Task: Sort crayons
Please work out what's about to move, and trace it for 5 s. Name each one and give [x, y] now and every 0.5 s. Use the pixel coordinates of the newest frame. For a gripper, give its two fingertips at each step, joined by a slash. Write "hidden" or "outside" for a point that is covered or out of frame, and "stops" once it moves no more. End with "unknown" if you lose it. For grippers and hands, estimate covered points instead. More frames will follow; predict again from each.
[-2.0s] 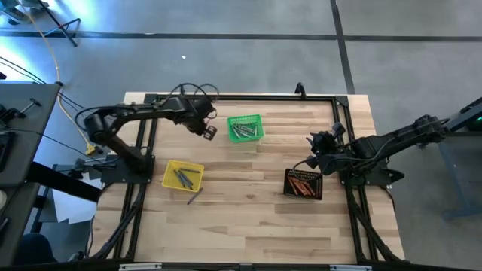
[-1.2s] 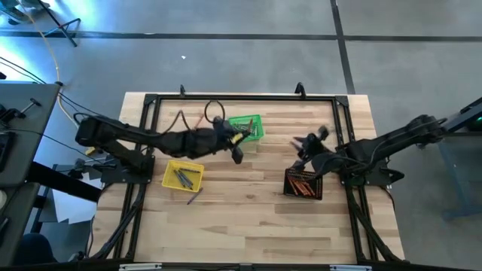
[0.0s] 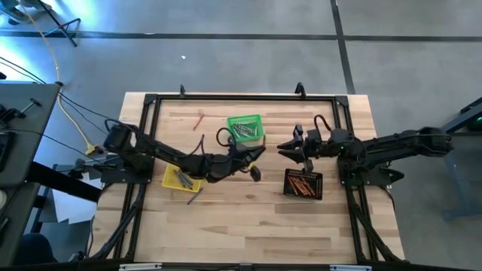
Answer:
orange crayon: [264, 143] [273, 145] [277, 144] [277, 143] [277, 142] [278, 142] [279, 142] [280, 142] [302, 162] [303, 172] [302, 177]
robot's left gripper: [264, 147]/[264, 147] [276, 150]/[276, 150] [277, 149]/[277, 149] [277, 150]/[277, 150] [277, 148]/[277, 149] [277, 147]/[277, 147] [277, 148]/[278, 149] [276, 154]/[280, 160] [275, 159]/[278, 164] [275, 159]/[278, 164] [260, 158]/[263, 163]
robot's right gripper: [278, 151]/[277, 147] [277, 151]/[276, 147] [277, 148]/[276, 144] [278, 145]/[277, 141] [278, 143]/[277, 139] [273, 144]/[272, 140] [272, 141]/[272, 141] [275, 140]/[275, 140] [300, 174]/[300, 174] [304, 182]/[305, 179] [301, 186]/[301, 183]

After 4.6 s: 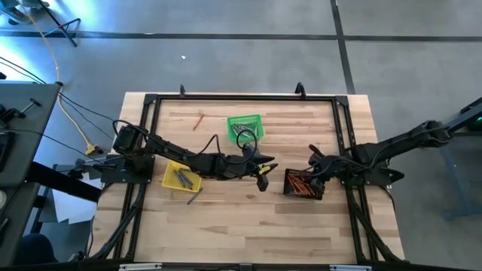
orange crayon: [303, 174] [302, 177] [300, 181] stops
orange crayon: [199, 122] hidden hidden hidden [199, 122] [199, 121] [199, 121] hidden [260, 148] [271, 156] [271, 154]
robot's left gripper: [275, 159]/[278, 164] [248, 153]/[251, 158] [205, 132]/[209, 136] [194, 125]/[198, 128] [196, 126]/[200, 129] [197, 129]/[197, 129] [194, 120]/[194, 120] [225, 123]/[225, 123] [264, 156]/[264, 156] [272, 159]/[272, 159] [272, 158]/[272, 158]
robot's right gripper: [304, 182]/[305, 179] [300, 186]/[300, 184] [298, 182]/[298, 179] [297, 179]/[297, 176] [296, 177]/[297, 174] [297, 177]/[297, 174] [297, 177]/[297, 174] [287, 167]/[287, 163] [287, 160]/[286, 155] [288, 161]/[286, 153] [279, 154]/[279, 147]

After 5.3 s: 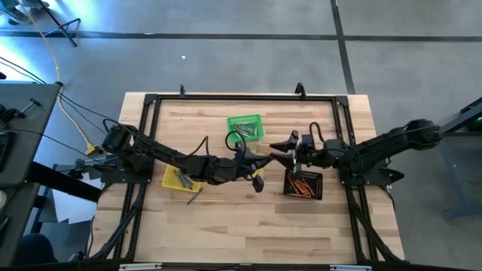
orange crayon: [271, 154] [270, 156] [268, 155] [287, 157] [299, 173] [297, 185] [297, 186] [300, 186] [303, 187] [306, 188] [309, 190]
robot's left gripper: [272, 158]/[272, 158] [271, 160]/[271, 160] [271, 161]/[271, 161] [268, 167]/[270, 171] [268, 169]/[270, 172] [268, 172]/[269, 175] [268, 175]/[269, 179] [252, 189]/[253, 192] [218, 207]/[220, 209] [202, 216]/[204, 218] [201, 215]/[206, 219]
robot's right gripper: [271, 153]/[271, 146] [258, 160]/[259, 151] [259, 153]/[259, 153] [278, 148]/[278, 147] [305, 173]/[305, 173] [305, 181]/[305, 181] [303, 186]/[305, 183] [303, 184]/[304, 181] [301, 183]/[302, 180] stops

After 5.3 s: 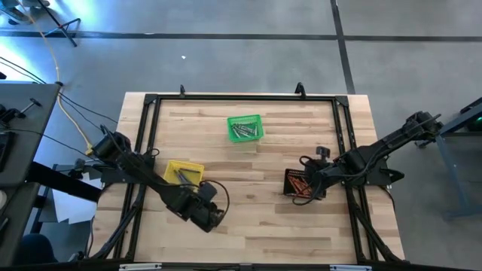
robot's left gripper: [211, 204]/[215, 208] [197, 204]/[202, 205] [187, 201]/[192, 203] [190, 197]/[195, 199] [190, 202]/[193, 203] [195, 209]/[195, 209] [220, 205]/[220, 205] [234, 179]/[234, 179] [198, 171]/[198, 171] [178, 179]/[178, 179] [178, 174]/[178, 174]

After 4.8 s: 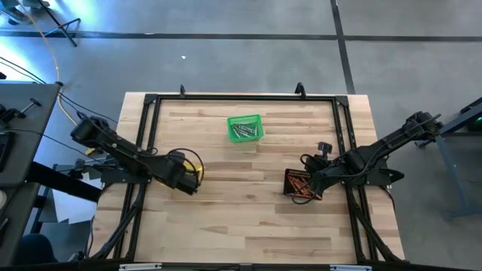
robot's left gripper: [178, 174]/[178, 174] [178, 173]/[179, 174] [177, 174]/[180, 175] [204, 162]/[207, 164] [205, 161]/[207, 163] [210, 162]/[212, 164] [210, 162]/[212, 164] [210, 162]/[212, 164] [210, 162]/[212, 164] [210, 162]/[212, 165] [216, 164]/[218, 166]
robot's right gripper: [305, 168]/[306, 164] [305, 167]/[306, 163] [305, 166]/[305, 162] [306, 158]/[307, 154] [308, 143]/[309, 140] [305, 141]/[306, 138] [303, 144]/[303, 141] [301, 147]/[302, 144] [302, 146]/[303, 142] [309, 130]/[311, 128] [319, 122]/[321, 121]

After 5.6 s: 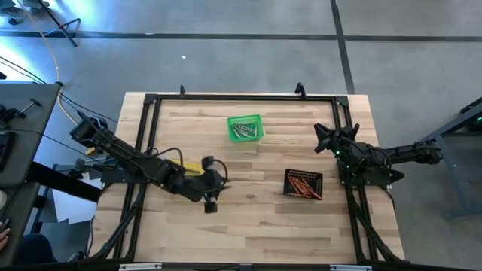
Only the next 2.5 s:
robot's left gripper: [230, 180]/[231, 184] [218, 188]/[217, 192] [191, 191]/[190, 195] [184, 191]/[182, 194] [176, 192]/[174, 195] [175, 193]/[173, 197]

